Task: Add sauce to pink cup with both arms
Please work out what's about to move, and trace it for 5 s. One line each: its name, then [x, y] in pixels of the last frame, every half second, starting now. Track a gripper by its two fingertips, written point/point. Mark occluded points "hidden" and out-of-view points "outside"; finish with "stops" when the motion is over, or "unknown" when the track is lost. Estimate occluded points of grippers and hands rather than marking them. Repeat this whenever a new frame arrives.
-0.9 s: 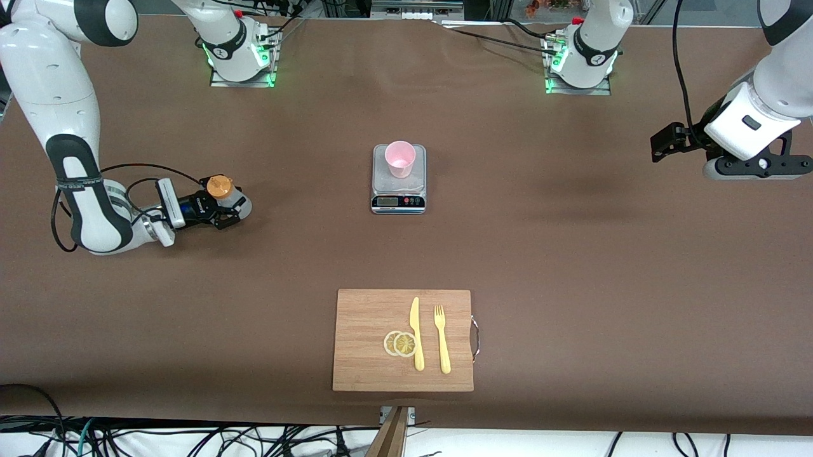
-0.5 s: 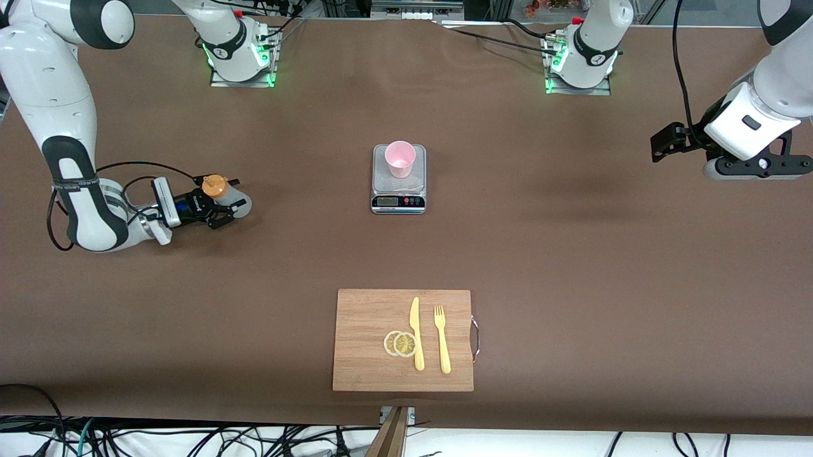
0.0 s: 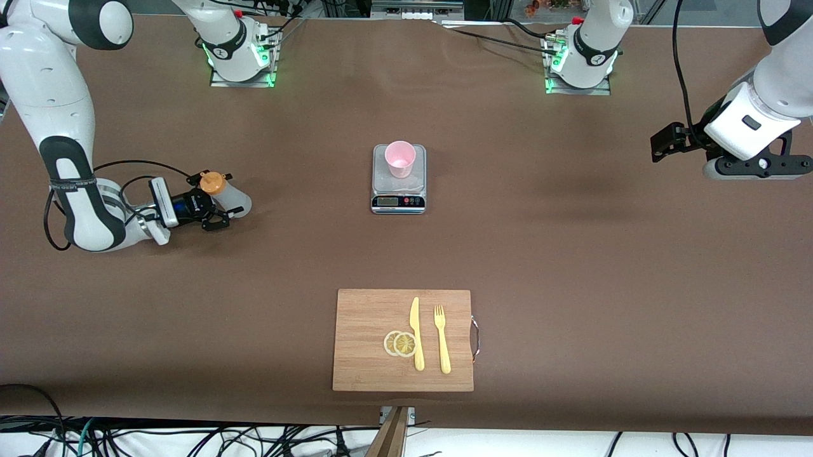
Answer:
robot's right gripper: [242, 206]/[232, 176] [233, 210]/[223, 179] [213, 211]/[204, 180] [165, 208]/[156, 174] [128, 216]/[123, 177] [138, 250]/[145, 212] [138, 259]/[156, 230] [129, 261]/[166, 238] [81, 243]/[126, 222] [26, 203]/[80, 188] [45, 176]/[95, 173]

